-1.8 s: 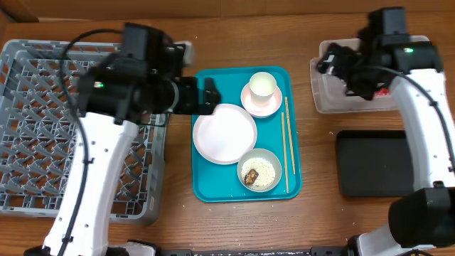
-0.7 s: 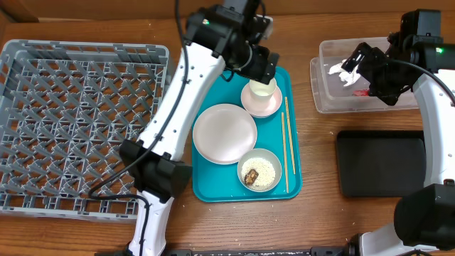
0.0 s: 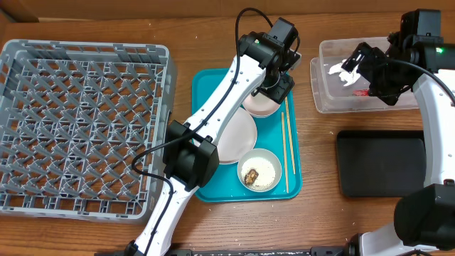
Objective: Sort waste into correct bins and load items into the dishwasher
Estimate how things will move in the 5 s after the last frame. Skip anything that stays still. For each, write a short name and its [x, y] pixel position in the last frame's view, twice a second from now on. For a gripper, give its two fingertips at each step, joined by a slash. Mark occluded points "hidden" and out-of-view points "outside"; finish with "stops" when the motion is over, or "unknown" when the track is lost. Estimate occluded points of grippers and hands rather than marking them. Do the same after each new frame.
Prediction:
white cup: hidden hidden hidden [263, 87] [203, 58] [139, 50] [105, 59] [101, 64] [102, 65] [104, 66] [100, 72]
robot's left gripper: [266, 87]/[282, 96] [264, 93]/[276, 100] [269, 96]/[272, 97] [276, 91]/[276, 91] [236, 42]/[236, 42] [119, 37]/[119, 37] [94, 53]/[94, 53] [73, 60]/[73, 60] [71, 68]/[71, 68] [92, 56]/[92, 56] [96, 66]/[96, 66]

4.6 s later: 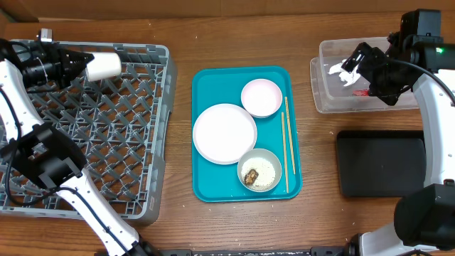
white cup: [104, 66] [99, 73] [94, 81] [89, 87] [87, 89] hidden hidden hidden [87, 89] stops
robot's left gripper: [93, 57]/[93, 57] [95, 67]/[95, 67] [83, 82]/[83, 77] [78, 100]/[79, 92] [65, 94]/[65, 94] [120, 55]/[126, 50] [223, 69]/[252, 80] [264, 96]/[280, 105] [263, 106]/[279, 114] [268, 101]/[278, 107] [270, 105]/[282, 114]

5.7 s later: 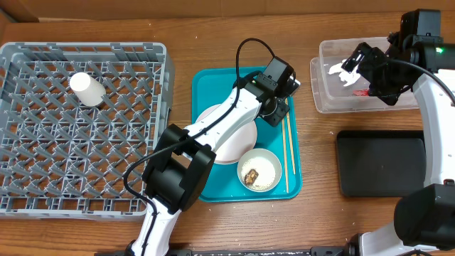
small pink bowl: hidden hidden hidden hidden hidden hidden [213, 55] [210, 56] [219, 46] [220, 41] [139, 60]
robot's left gripper: [269, 107]/[280, 115] [270, 108]/[278, 114] [269, 110]/[277, 116] [269, 113]/[274, 117] [274, 110]/[275, 110] [279, 99]/[279, 99] [244, 63]/[244, 63] [222, 53]/[222, 53] [244, 36]/[244, 36] [239, 35]/[239, 35] [154, 44]/[154, 44]

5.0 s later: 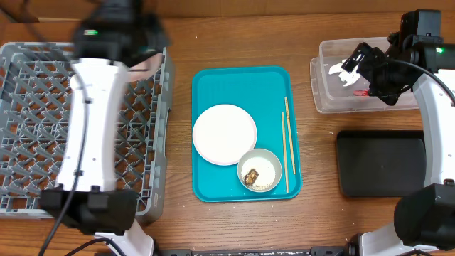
small pink bowl: [139, 60] [70, 90] [66, 101] [60, 107] [57, 112] [55, 121] [51, 130] [52, 133] [53, 136] stops
robot's left gripper: [154, 44]/[154, 44] [72, 72]/[72, 72] [54, 90]/[54, 90] [42, 96]/[42, 96] [42, 102]/[42, 102] [35, 114]/[35, 114] [30, 133]/[27, 127] [29, 144]/[26, 137] [23, 119]/[23, 119] [56, 109]/[56, 109] [55, 128]/[55, 128]

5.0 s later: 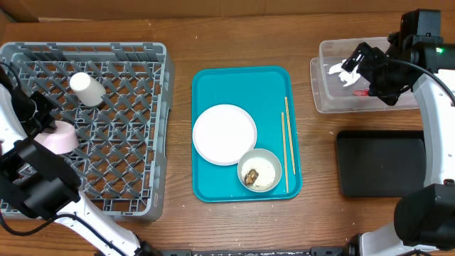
wooden chopstick: [285, 152] [285, 152] [285, 152] [285, 152] [285, 152] [285, 152] [285, 152] [285, 152] [278, 151] [273, 121] [211, 100]
robot's left gripper: [55, 128]/[55, 128] [29, 153]/[29, 153] [35, 102]/[35, 102] [169, 77]/[196, 64] [255, 102]/[284, 100] [267, 109]/[285, 109] [271, 111]/[287, 110] [271, 121]/[285, 120] [277, 121]/[277, 121] [268, 80]/[268, 80] [184, 55]/[184, 54]

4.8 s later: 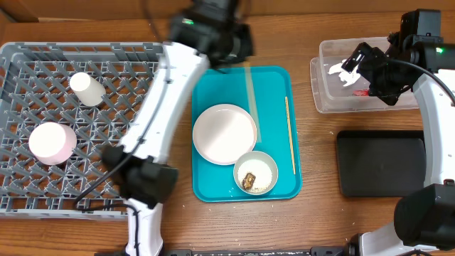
wooden chopstick: [252, 99] [151, 102] [126, 104] [145, 101] [152, 104] [153, 108] hidden hidden hidden hidden hidden
robot's left gripper: [242, 54]/[242, 54] [108, 62]/[108, 62] [122, 61]/[122, 61] [153, 64]/[153, 64] [142, 65]/[144, 65] [147, 67]/[161, 64] [183, 49]/[206, 45] [273, 87]/[291, 87] [281, 106]/[295, 105] [282, 109]/[294, 108] [281, 110]/[293, 109]

